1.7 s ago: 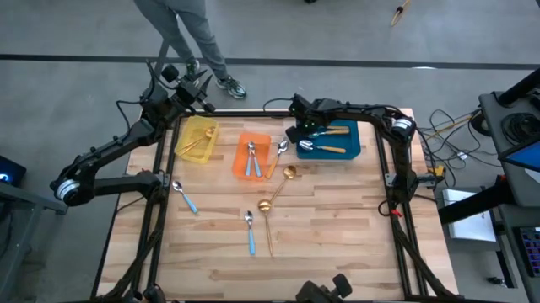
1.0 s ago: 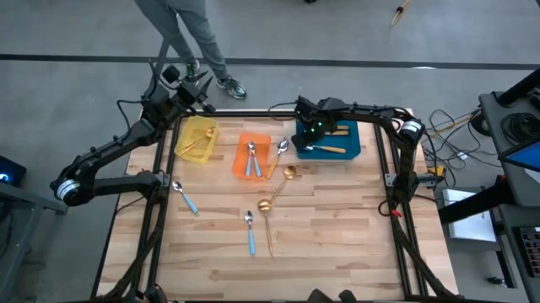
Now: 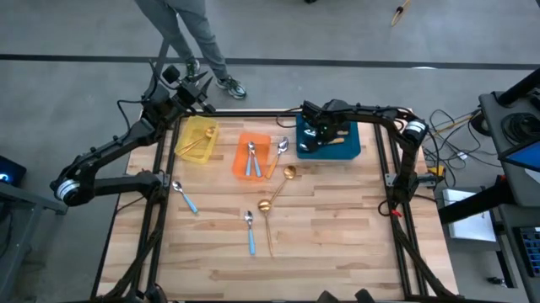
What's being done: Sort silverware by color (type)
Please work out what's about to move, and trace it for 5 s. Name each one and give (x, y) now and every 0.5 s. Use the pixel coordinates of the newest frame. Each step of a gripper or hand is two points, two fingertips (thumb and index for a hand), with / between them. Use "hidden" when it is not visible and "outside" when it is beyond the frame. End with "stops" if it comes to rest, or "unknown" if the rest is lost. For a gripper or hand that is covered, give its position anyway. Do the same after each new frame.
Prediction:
robot's left gripper: (208, 73)/(212, 76) (208, 73)/(212, 76) (208, 73)/(212, 76) (208, 73)/(212, 76) (212, 85)/(215, 88) (219, 118)/(222, 120) (217, 165)/(220, 165) (197, 193)/(201, 193) (192, 190)/(195, 190) (192, 197)/(196, 197) (187, 201)/(191, 201)
robot's right gripper: (325, 142)/(325, 142) (315, 147)/(316, 147) (319, 143)/(319, 143) (309, 133)/(309, 132) (292, 106)/(292, 106) (276, 96)/(276, 96) (274, 98)/(274, 98) (281, 97)/(281, 97) stops

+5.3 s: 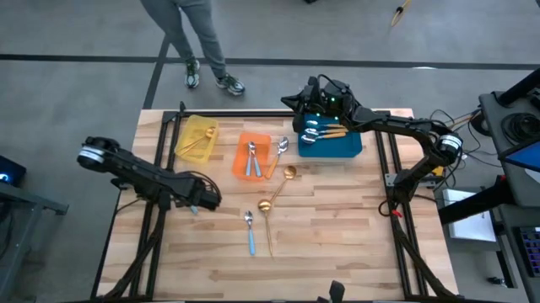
blue-handled spoon: (185, 197) (185, 197) (185, 197) (186, 199) (188, 202) (190, 205) (193, 207) hidden (221, 162) (241, 141) (254, 144)
hand on the left: outside (148, 19)/(144, 24) (176, 25)/(173, 33) (197, 37)/(194, 45) (219, 49)/(216, 58) (240, 61)/(237, 70) (253, 43)/(250, 51) (256, 30)/(252, 39) (263, 28)/(259, 36) (259, 31)/(255, 39) (247, 28)/(242, 37)
robot's left gripper: (185, 200)/(190, 199) (184, 200)/(188, 199) (183, 200)/(188, 199) (185, 201)/(193, 199) (182, 204)/(191, 203) (184, 206)/(191, 205) (190, 205)/(191, 205) (199, 194)/(200, 194) (222, 158)/(222, 158) (239, 135)/(240, 136) (256, 138)/(256, 138)
robot's right gripper: (281, 99)/(281, 99) (281, 100)/(282, 100) (282, 100)/(282, 100) (282, 100)/(282, 100) (282, 100)/(282, 100) (282, 101)/(282, 101) (282, 102)/(282, 101) (291, 102)/(291, 102) (297, 113)/(297, 112) (305, 111)/(305, 111) (306, 110)/(306, 109)

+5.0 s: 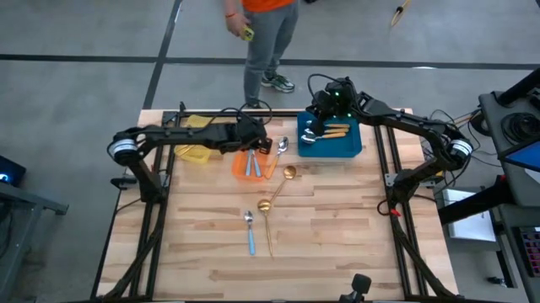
blue-handled spoon: (254, 144) (255, 147) (256, 150) (256, 151) (255, 153) (255, 156) (254, 158) stops
hand on the left: (247, 28)/(242, 37) (247, 28)/(243, 37) (248, 27)/(244, 36) (248, 25)/(244, 33) (246, 23)/(241, 31) (246, 22)/(243, 31) (249, 23)/(247, 32) (258, 26)/(255, 35) (270, 31)/(267, 39) (283, 35)/(279, 43) (295, 37)/(290, 44)
robot's left gripper: (256, 138)/(256, 138) (256, 144)/(257, 145) (253, 147)/(254, 147) (253, 147)/(254, 147) (254, 148)/(255, 149) (254, 153)/(255, 153) (254, 155)/(255, 155) (254, 156)/(255, 156) (254, 156)/(255, 156) (252, 155)/(257, 156) (254, 142)/(258, 146)

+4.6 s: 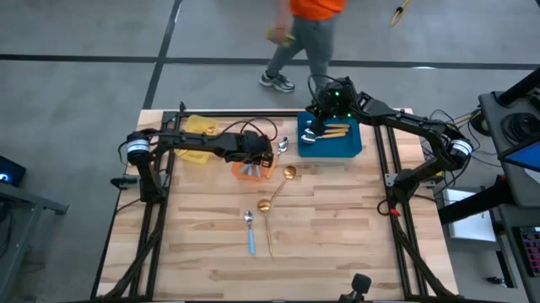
hand on the left: (285, 36)/(281, 44) (297, 37)/(292, 44) (310, 37)/(304, 45) (343, 24)/(338, 32) (351, 23)/(347, 31) (327, 23)/(322, 32) (338, 26)/(333, 34) (358, 29)/(353, 37) (386, 28)/(380, 36) (423, 28)/(416, 35) outside
hand on the right: outside outside (398, 12)/(397, 19) (413, 6)/(410, 12) (417, 19)/(413, 24) (386, 21)/(383, 29) (393, 17)/(391, 24) (411, 11)/(408, 16) (421, 7)/(418, 12) outside outside
robot's left gripper: (252, 155)/(257, 156) (254, 141)/(257, 145) (248, 139)/(250, 143) (248, 134)/(250, 138) (238, 124)/(240, 128) (242, 121)/(244, 125) (247, 120)/(249, 124) stops
robot's right gripper: (306, 109)/(306, 109) (306, 109)/(306, 109) (304, 106)/(304, 105) (300, 108)/(300, 108) (289, 123)/(289, 123) (284, 133)/(285, 133) (289, 150)/(289, 150) (300, 163)/(300, 163) (295, 172)/(295, 172) (294, 173)/(294, 173) (294, 178)/(295, 178)

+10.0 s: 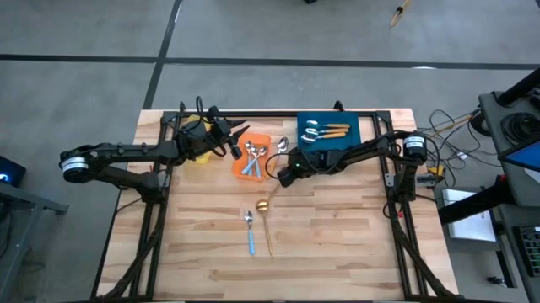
gold spoon: (279, 183) (280, 176) (280, 169) (275, 154) (267, 143) (258, 134) (249, 125) (248, 124) (249, 124) (242, 118) (234, 110)
robot's left gripper: (247, 121)/(249, 125) (247, 120)/(249, 124) (247, 120)/(250, 123) (247, 120)/(250, 123) (250, 125)/(252, 129) (249, 123)/(253, 131) (247, 121)/(252, 130) (248, 122)/(250, 126) (252, 124)/(252, 125) (250, 122)/(250, 122) (237, 118)/(238, 118)
robot's right gripper: (287, 173)/(287, 173) (285, 164)/(285, 164) (288, 148)/(288, 148) (284, 138)/(284, 138) (277, 123)/(277, 123) (266, 114)/(266, 114) (258, 109)/(258, 109) (257, 109)/(257, 109) (258, 111)/(258, 110) (258, 113)/(263, 108) (269, 115)/(275, 107)

